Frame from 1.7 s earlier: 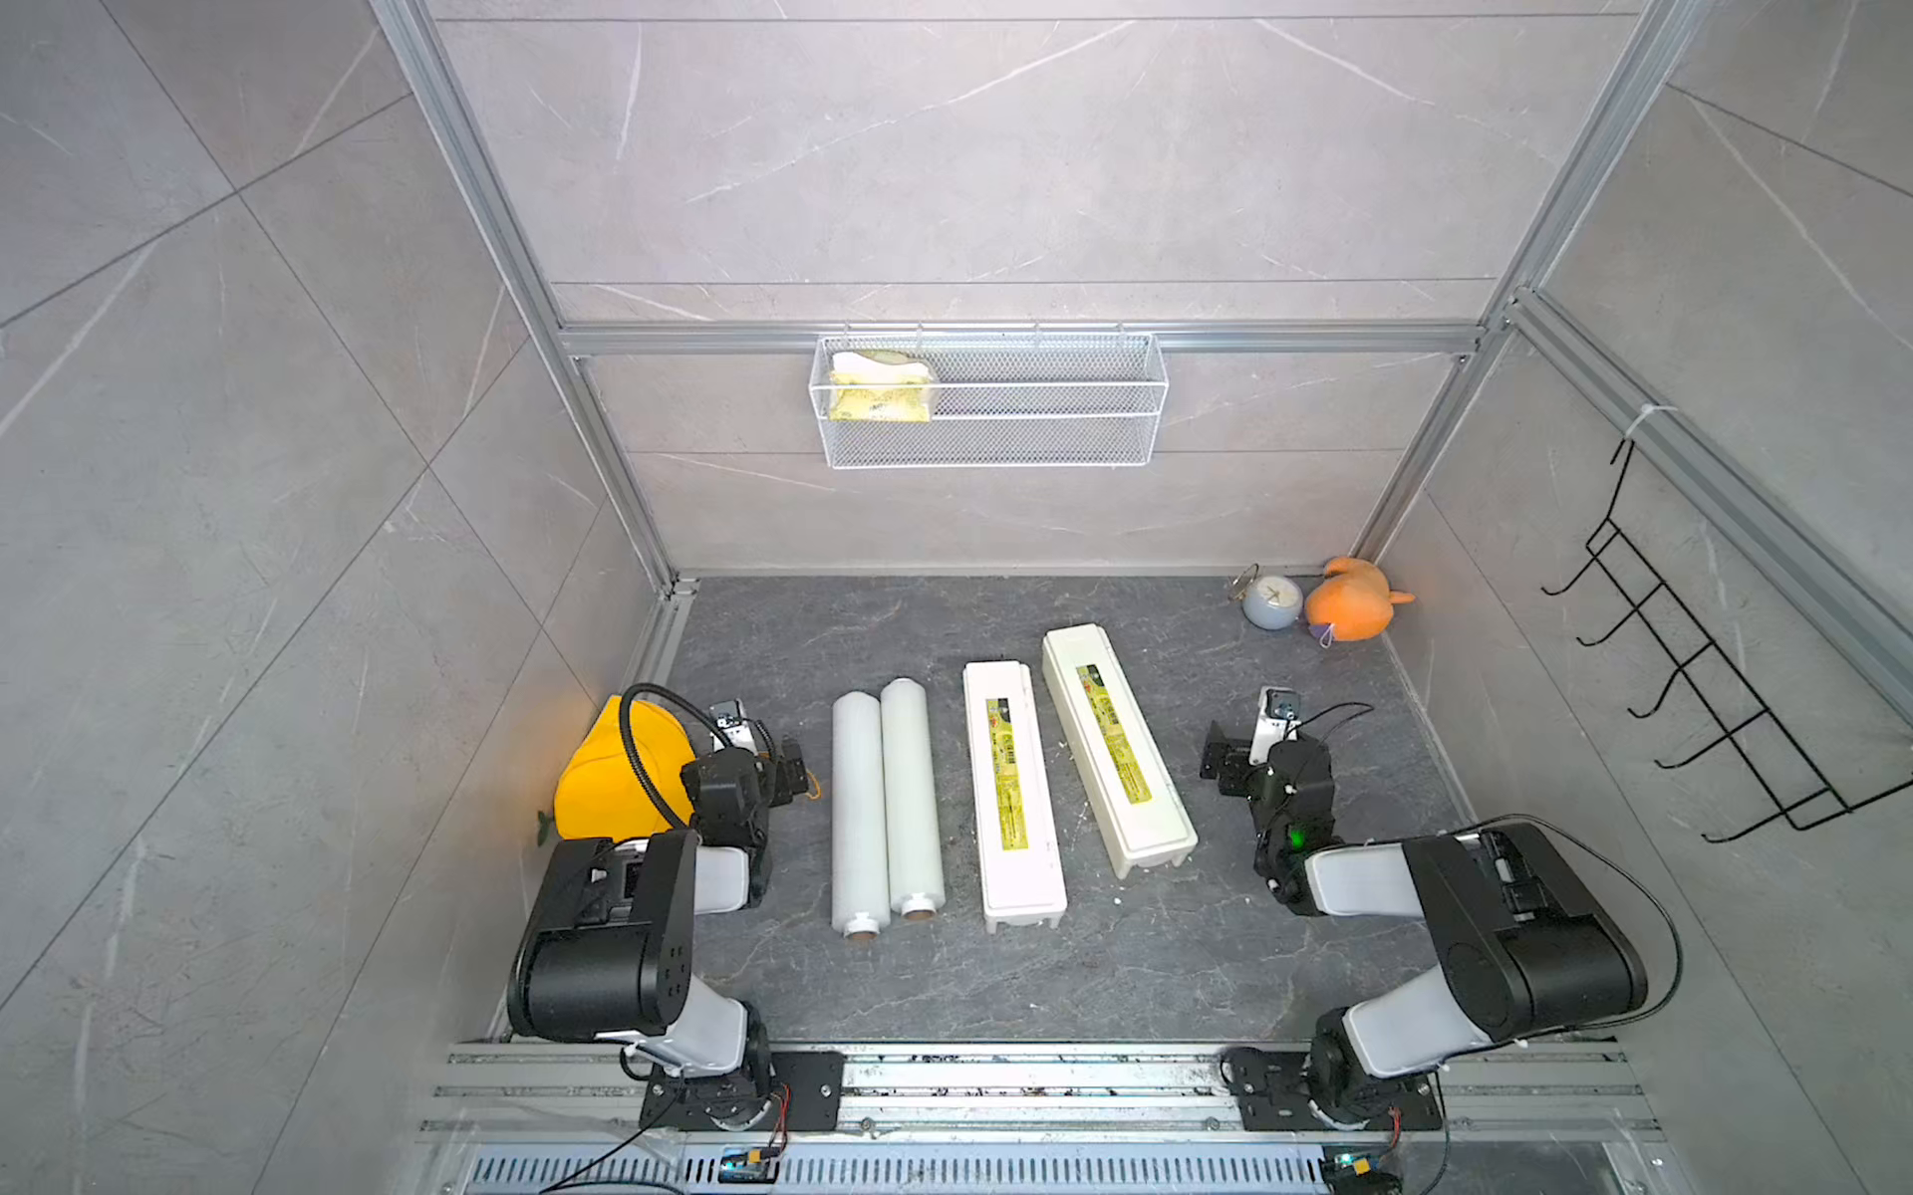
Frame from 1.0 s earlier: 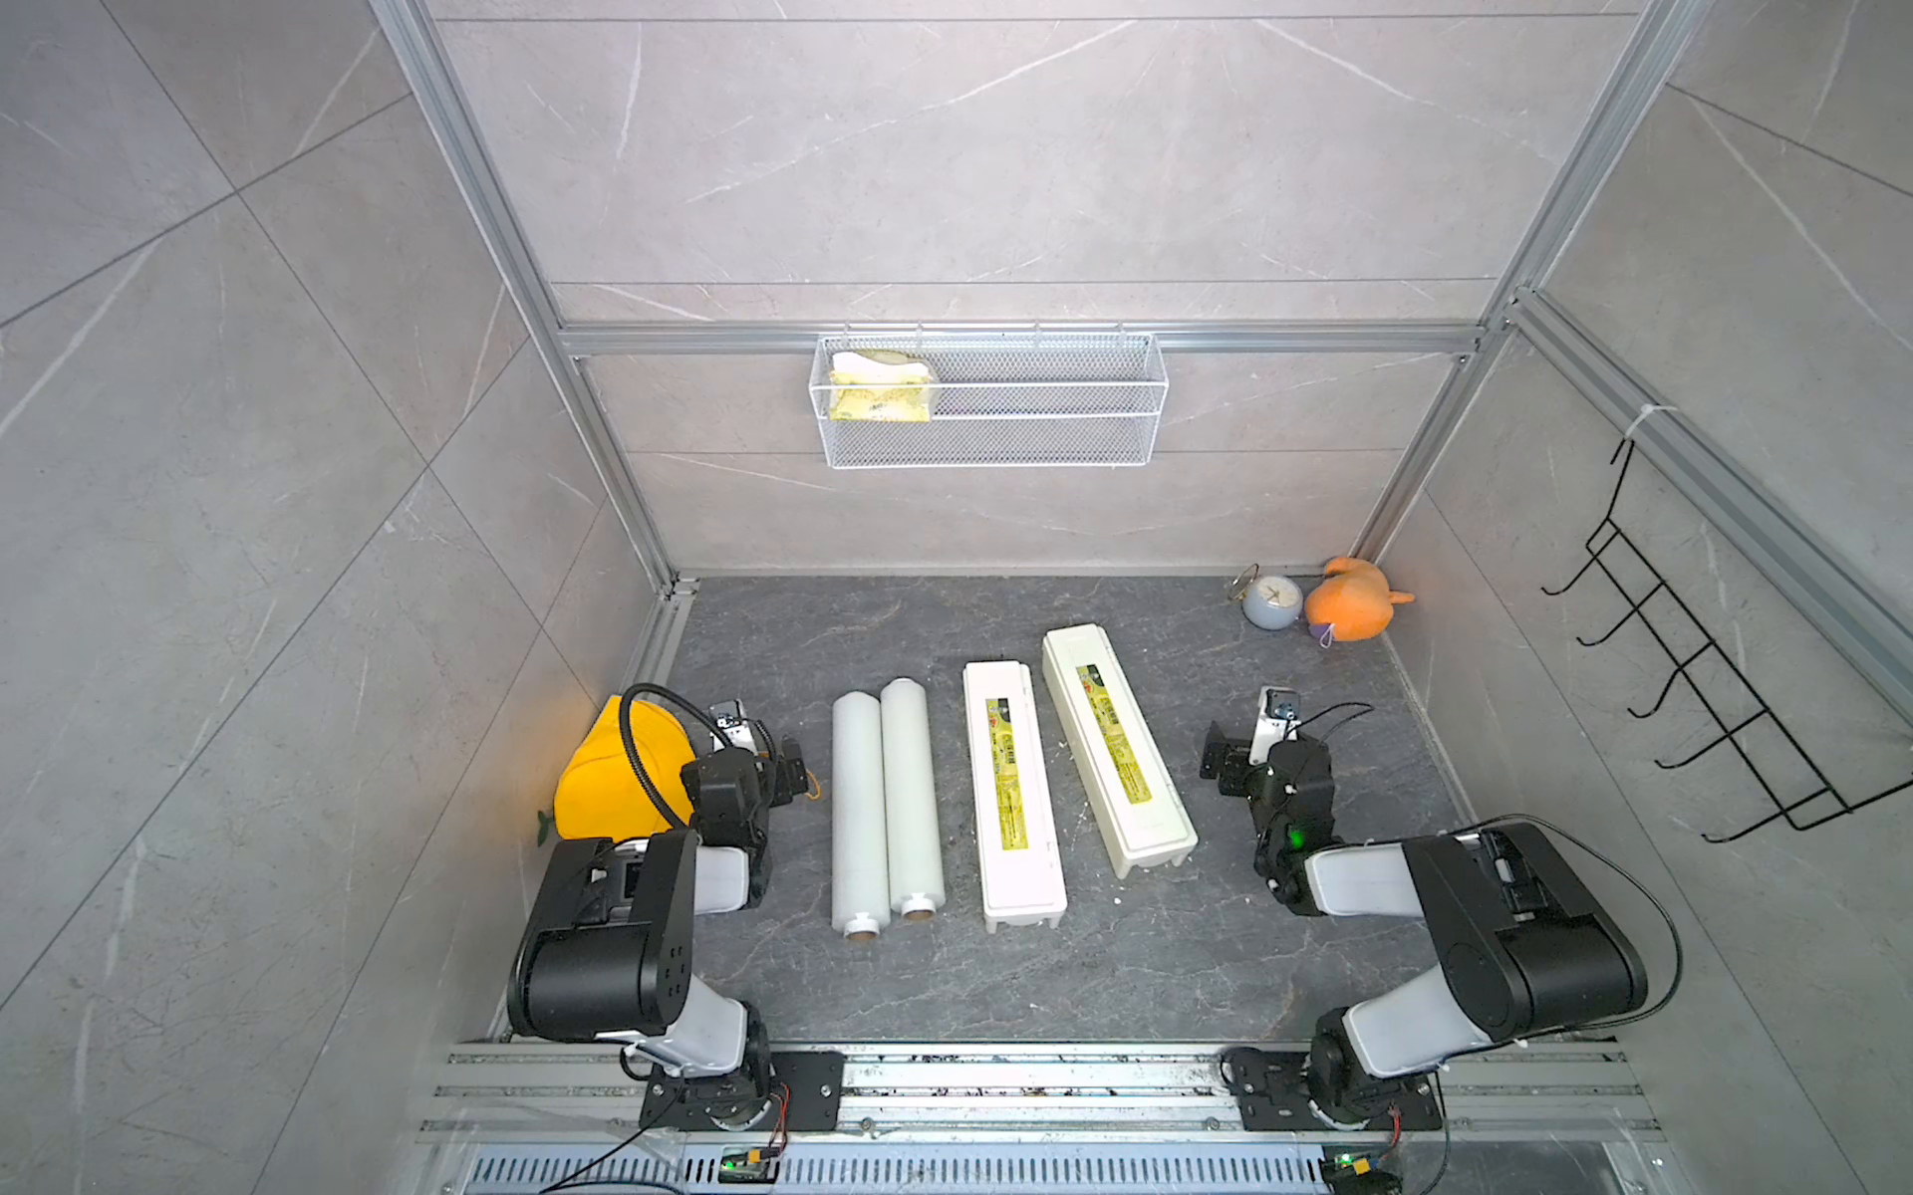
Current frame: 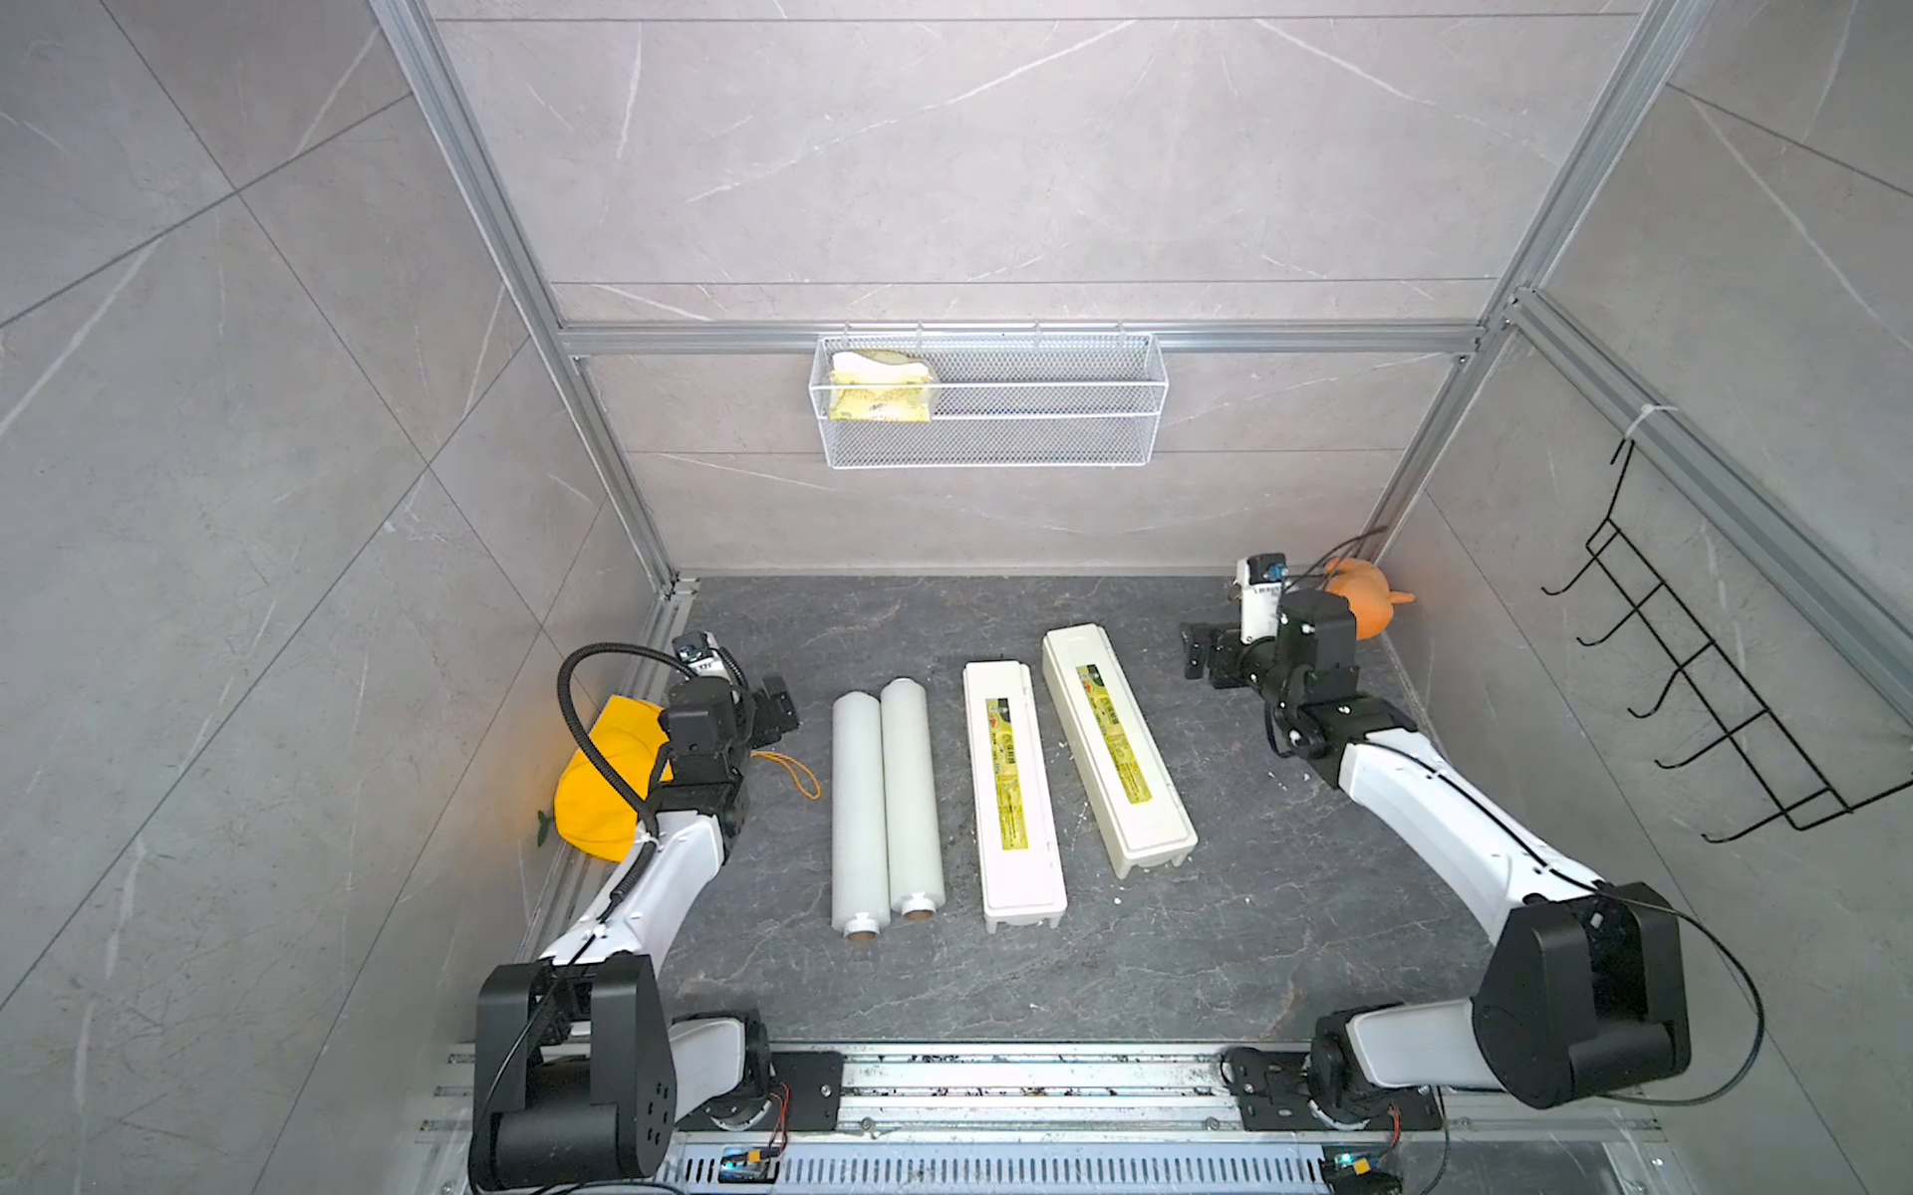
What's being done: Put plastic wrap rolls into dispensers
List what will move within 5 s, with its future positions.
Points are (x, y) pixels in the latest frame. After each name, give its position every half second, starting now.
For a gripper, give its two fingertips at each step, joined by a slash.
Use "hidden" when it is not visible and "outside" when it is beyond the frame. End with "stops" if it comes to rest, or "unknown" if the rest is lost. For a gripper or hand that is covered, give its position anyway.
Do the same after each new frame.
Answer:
white dispenser lid with yellow label: (1115, 738) (1115, 738) (1115, 738) (1113, 734) (1094, 717) (1135, 709) (1164, 698) (1145, 678) (1144, 666) stops
white dispenser base tray: (1115, 750) (1115, 750) (1115, 750) (1110, 743) (1091, 726) (1124, 719) (1145, 709) (1121, 687) (1120, 675) stops
robot's left gripper: (703, 702)/(776, 679) (758, 750)/(826, 721) (777, 758)/(844, 731) (784, 761)/(851, 735) (786, 754)/(853, 728) (836, 705)/(902, 689) (957, 625)/(1000, 622) (1041, 563)/(1055, 565) (1066, 547)/(1077, 543) (1068, 570)/(1087, 564) (1074, 543)/(1077, 539)
robot's right gripper: (1180, 629)/(1253, 623) (1096, 728)/(1157, 710) (1084, 755)/(1147, 733) (1084, 753)/(1148, 732) (1059, 732)/(1119, 710) (1088, 735)/(1143, 718) (1123, 707)/(1168, 707) (1117, 684)/(1131, 689) (1118, 672)/(1128, 684) (1118, 669)/(1125, 682) (1097, 678)/(1101, 680)

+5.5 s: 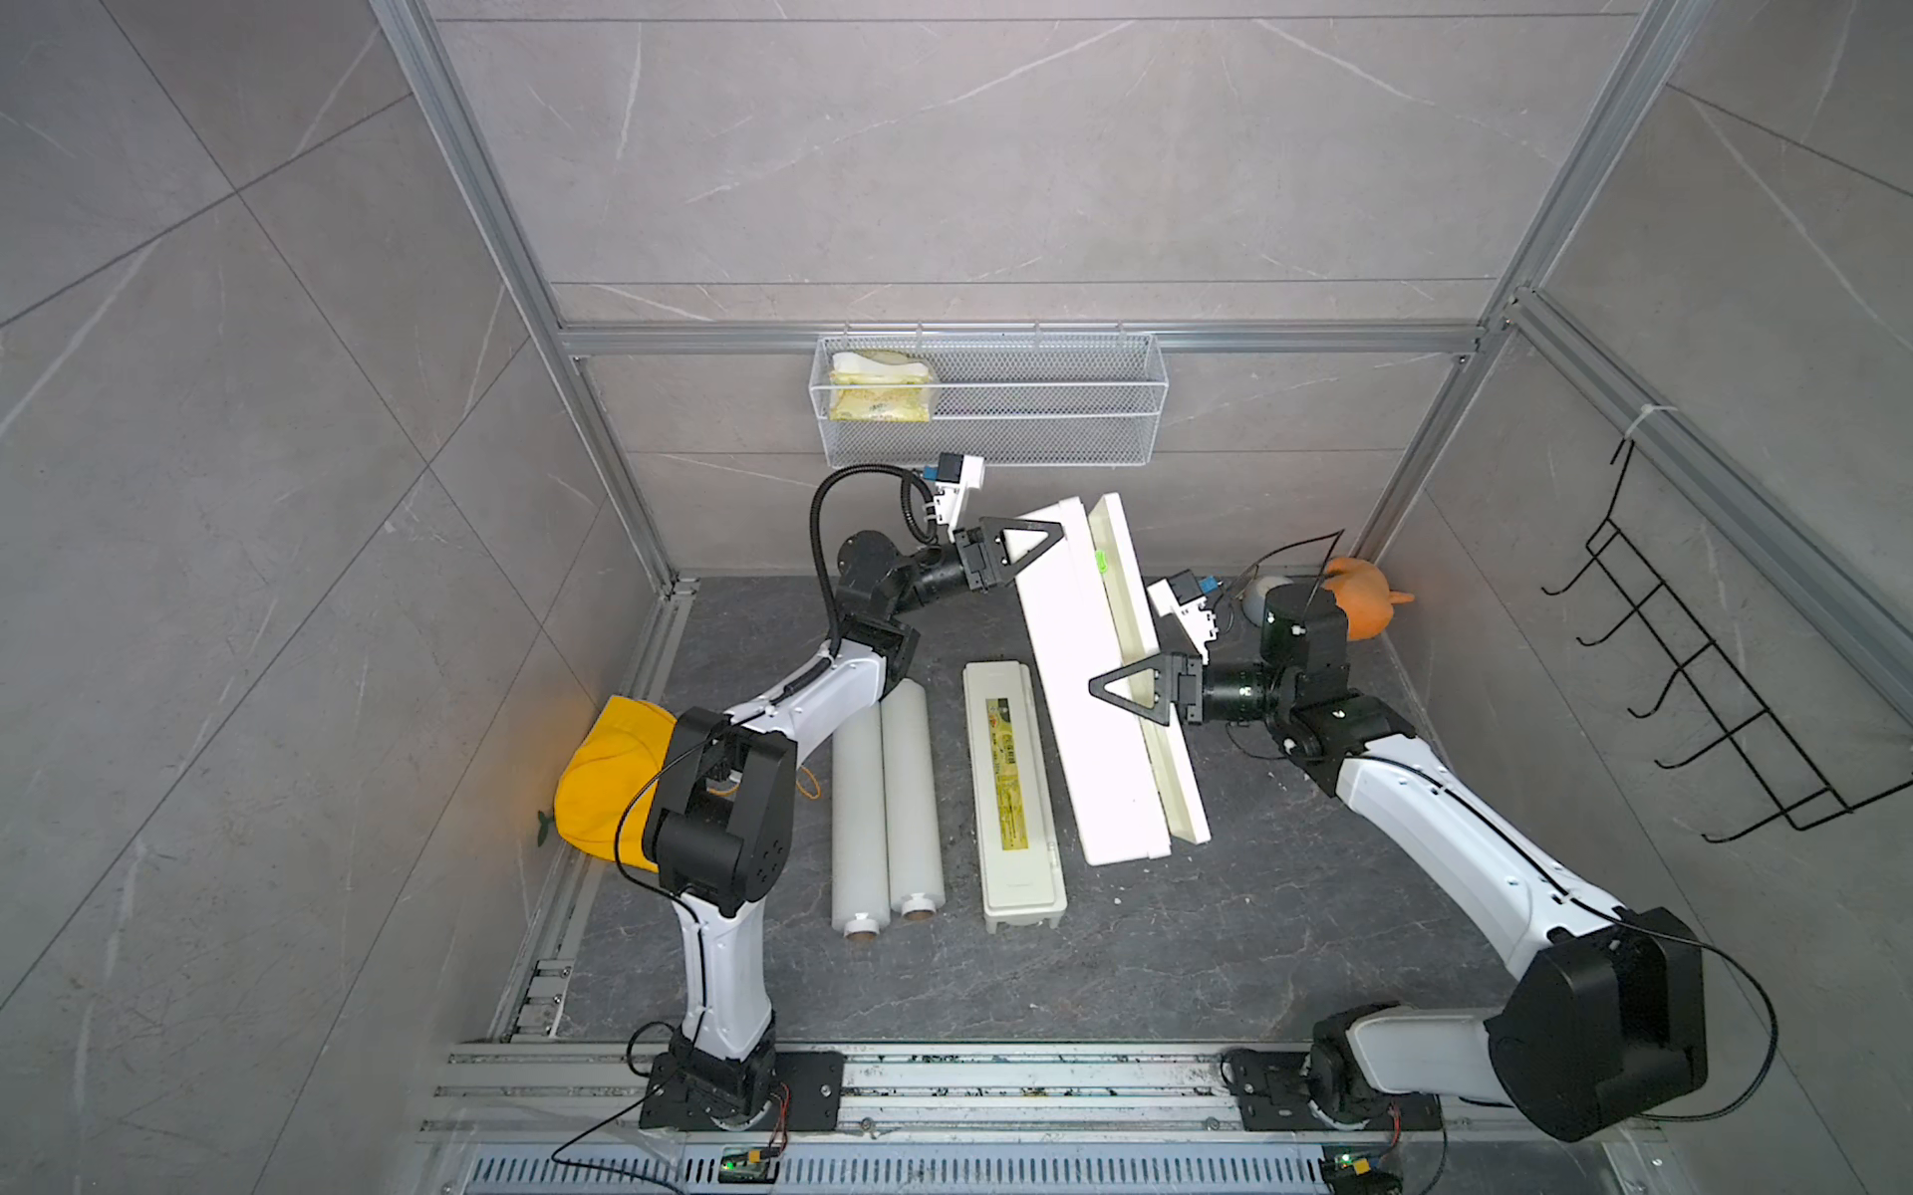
white dispenser lid with yellow label: (1145, 663) (1136, 671) (1129, 686) (1159, 682) (1194, 707) (1219, 757) (1232, 774) (1245, 790) stops
white dispenser base tray: (1088, 681) (1090, 685) (1084, 698) (1062, 695) (1050, 687) (1059, 692) (1077, 697) (1095, 702) (1115, 702) (1124, 701) (1133, 713)
robot's left gripper: (1062, 539)/(1064, 531) (1066, 542)/(1066, 534) (1073, 551)/(1072, 545) (1036, 563)/(1038, 550) (1010, 557)/(1012, 543) (1010, 568)/(1014, 552) (1010, 571)/(1015, 554) (1038, 581)/(1047, 563) (1078, 578)/(1088, 560) (1093, 570)/(1099, 554) (1081, 573)/(1084, 549)
robot's right gripper: (1090, 687)/(1095, 688) (1073, 644)/(1076, 649) (1069, 635)/(1070, 642) (1098, 621)/(1103, 632) (1145, 649)/(1194, 657) (1193, 732)/(1254, 737) (1212, 753)/(1282, 760) (1191, 674)/(1251, 684) (1111, 698)/(1130, 706) (1097, 711)/(1104, 717) (1099, 716)/(1099, 716)

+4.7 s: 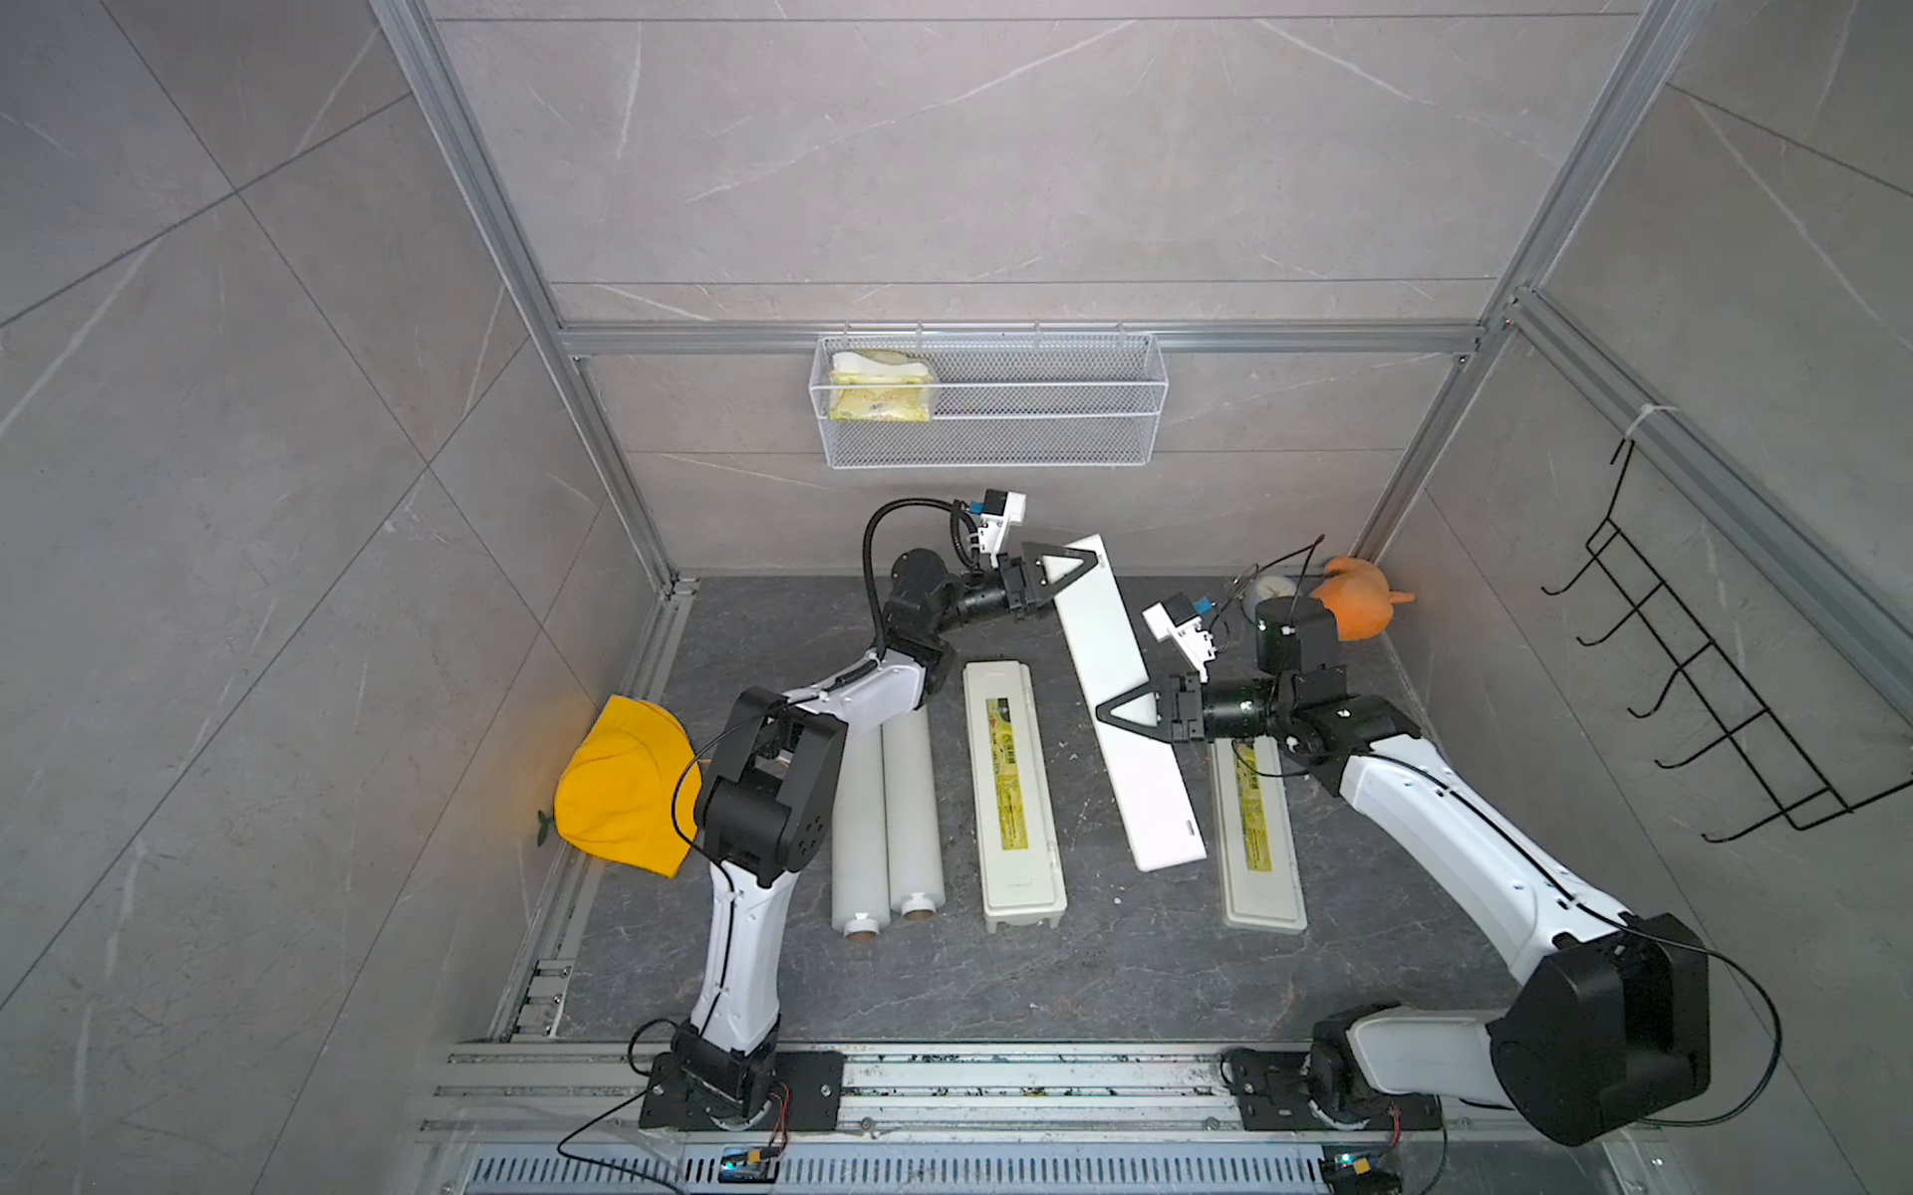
white dispenser base tray: (1124, 702) (1139, 720) (1131, 737) (1124, 754) (1118, 768) stops
plastic wrap roll: (912, 795) (912, 795) (912, 795) (912, 795) (912, 795) (913, 795) (915, 795) (918, 773) (987, 735) (1065, 737) (1121, 765)
robot's left gripper: (1092, 573)/(1097, 558) (1047, 556)/(1048, 531) (972, 605)/(1000, 576) (901, 701)/(955, 679) (902, 750)/(959, 741) (887, 782)/(942, 778) (893, 791)/(939, 787) (899, 766)/(946, 762) (938, 706)/(989, 703) (1077, 706)/(1129, 704) (1101, 739)/(1150, 735)
robot's right gripper: (1098, 714)/(1098, 714) (1108, 730)/(1109, 730) (1121, 754)/(1123, 755) (1084, 763)/(1105, 767) (1071, 754)/(1123, 762) (1077, 746)/(1132, 754) (1077, 746)/(1132, 753) (1077, 747)/(1133, 753) (1124, 722)/(1181, 731) (1205, 762)/(1265, 776) (1202, 774)/(1260, 789)

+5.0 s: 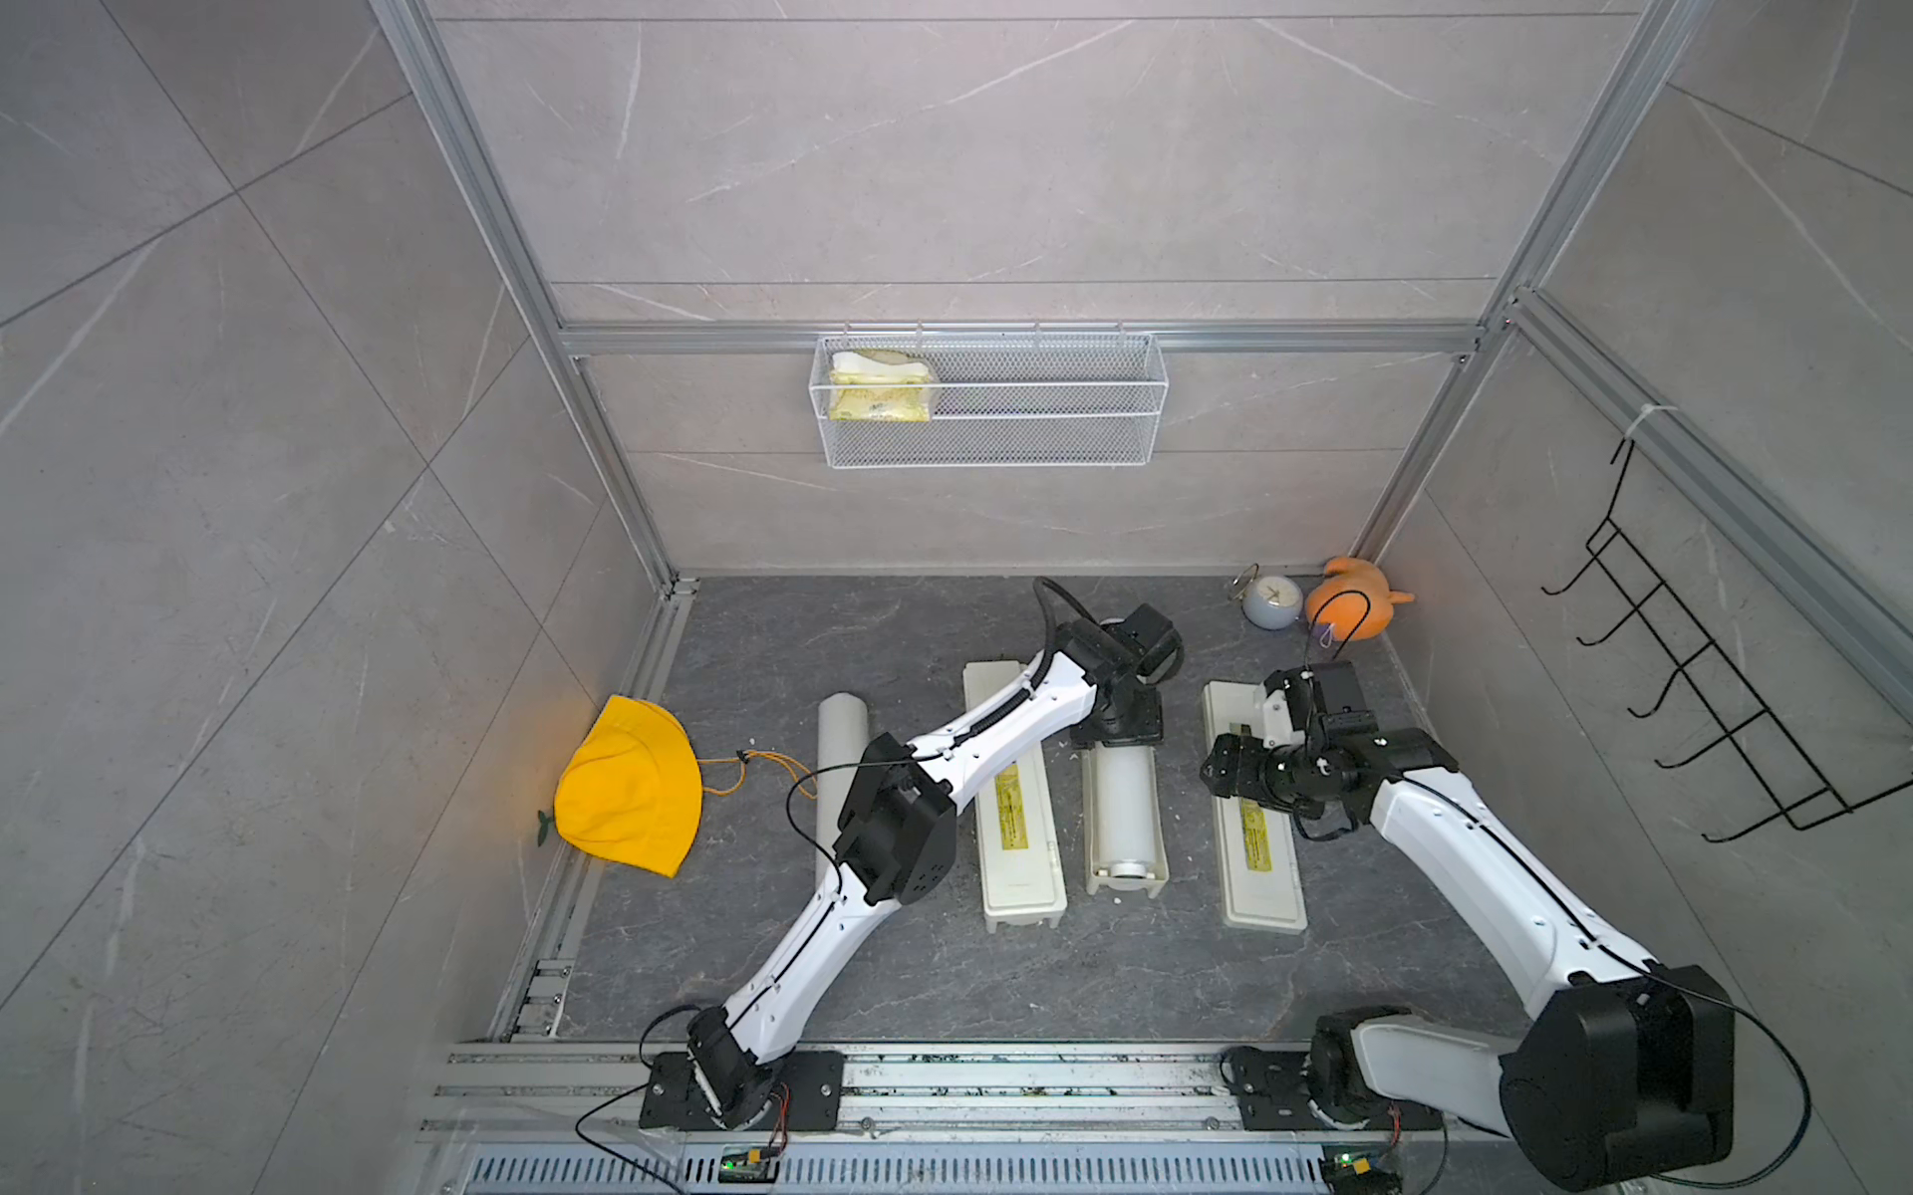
white dispenser lid with yellow label: (1252, 801) (1252, 801) (1252, 801) (1252, 801) (1252, 801) (1250, 795) (1247, 785) (1188, 760) (1131, 747) (1118, 759) (1118, 759)
robot's left gripper: (1101, 739)/(1150, 735) (1090, 756)/(1138, 753) (1090, 750)/(1147, 745) (1092, 702)/(1152, 695) (1061, 705)/(1116, 698) (1068, 706)/(1121, 698) (1067, 703)/(1119, 694) (1041, 691)/(1092, 680) (1001, 697)/(1050, 683) stops
robot's right gripper: (1202, 774)/(1260, 789) (1195, 790)/(1253, 806) (1196, 787)/(1267, 805) (1225, 787)/(1303, 803) (1214, 819)/(1289, 832) (1214, 828)/(1288, 841) (1211, 816)/(1279, 831) (1165, 756)/(1233, 768) (1094, 764)/(1166, 769) (1084, 783)/(1160, 787) (1079, 785)/(1156, 787)

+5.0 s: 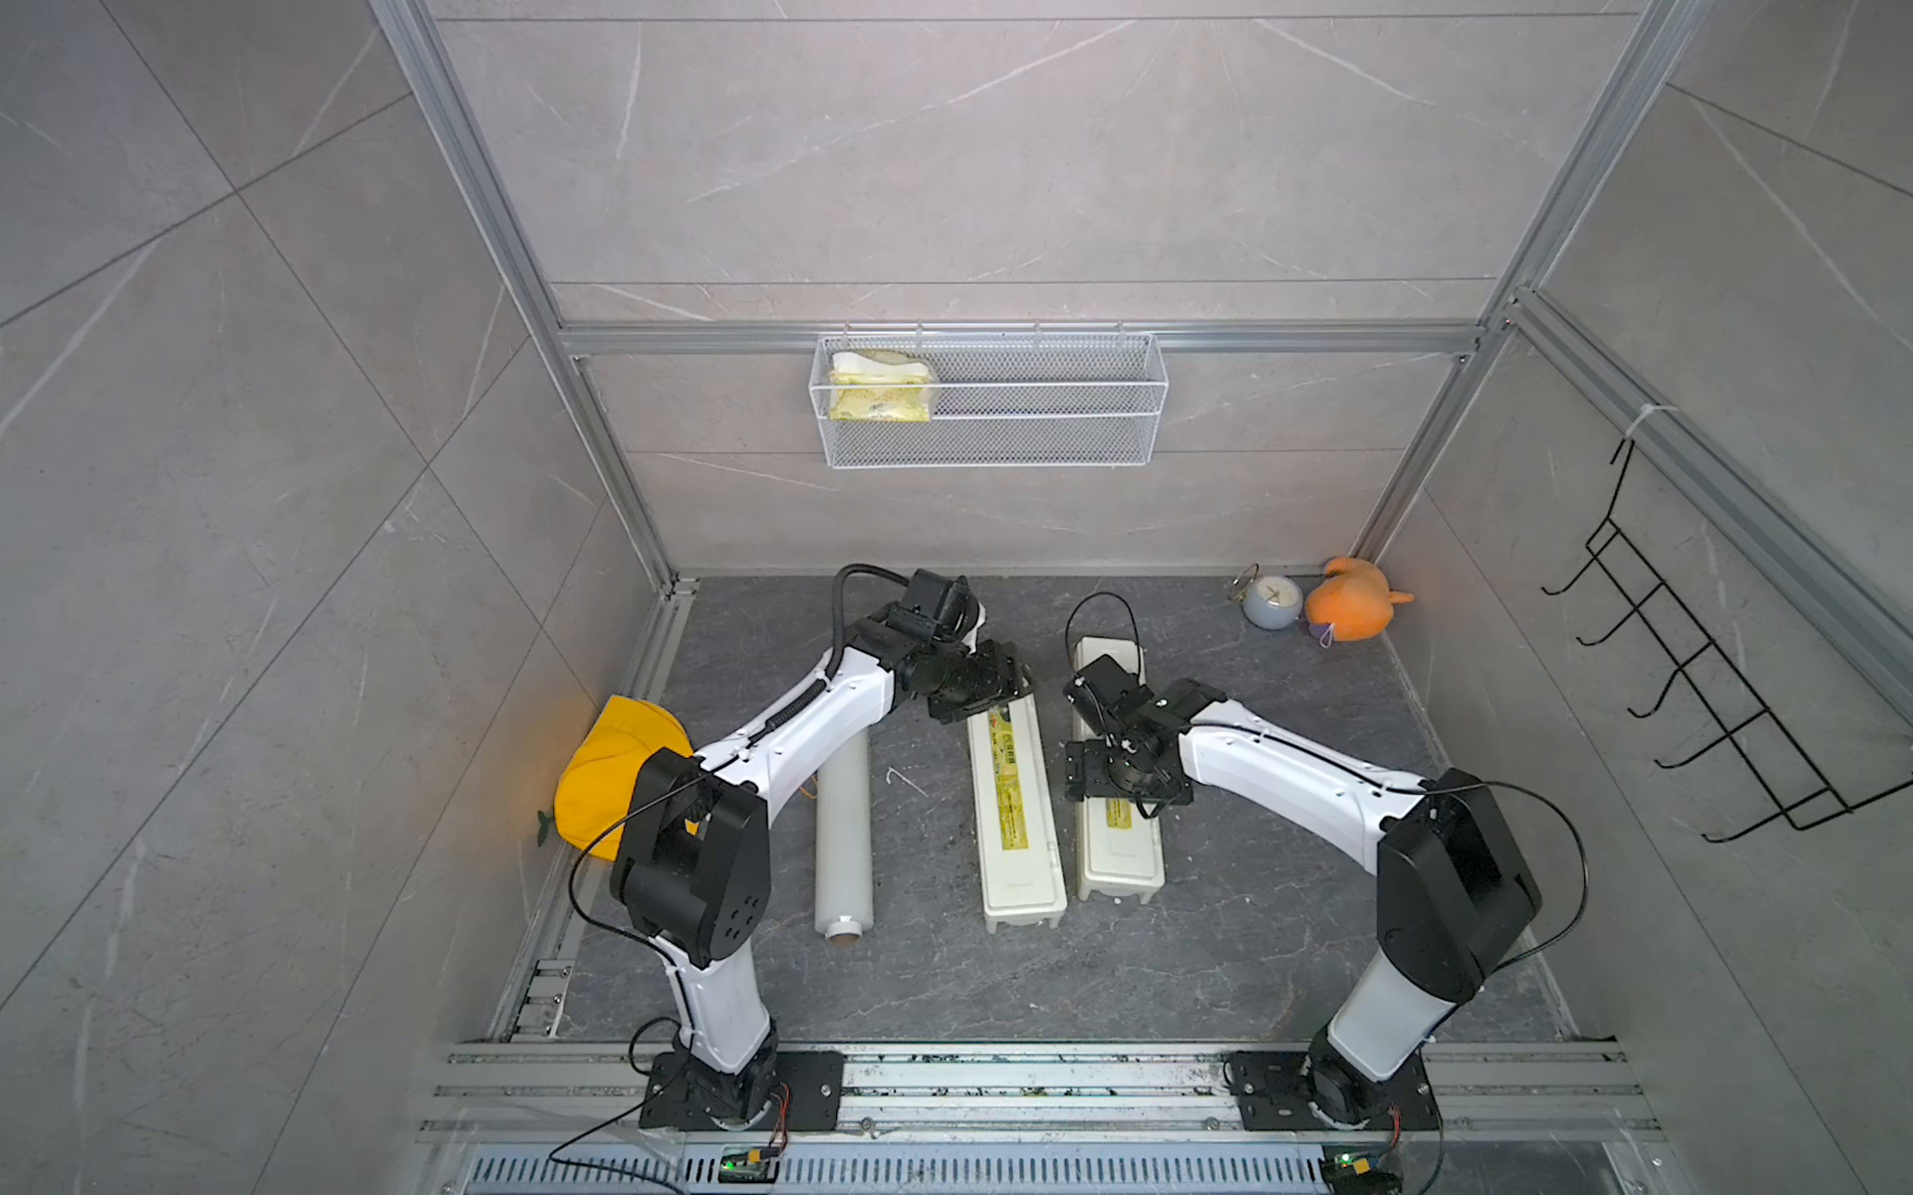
robot's left gripper: (991, 705)/(1037, 688) (1004, 708)/(1050, 690) (1063, 716)/(1101, 702) (1074, 744)/(1104, 733) (1082, 747)/(1107, 735) (1076, 763)/(1111, 744) (1076, 793)/(1113, 767) (1077, 820)/(1112, 794) (1077, 820)/(1112, 794) (1084, 829)/(1118, 804) (1084, 830)/(1111, 810)
robot's right gripper: (1079, 785)/(1156, 787) (1077, 787)/(1153, 786) (1073, 784)/(1149, 783) (1078, 780)/(1154, 781) (1124, 810)/(1187, 824) (1099, 796)/(1142, 813) (1094, 792)/(1139, 813) (1096, 809)/(1138, 831) (1098, 810)/(1149, 836) (1093, 827)/(1153, 846) (1093, 826)/(1152, 845)

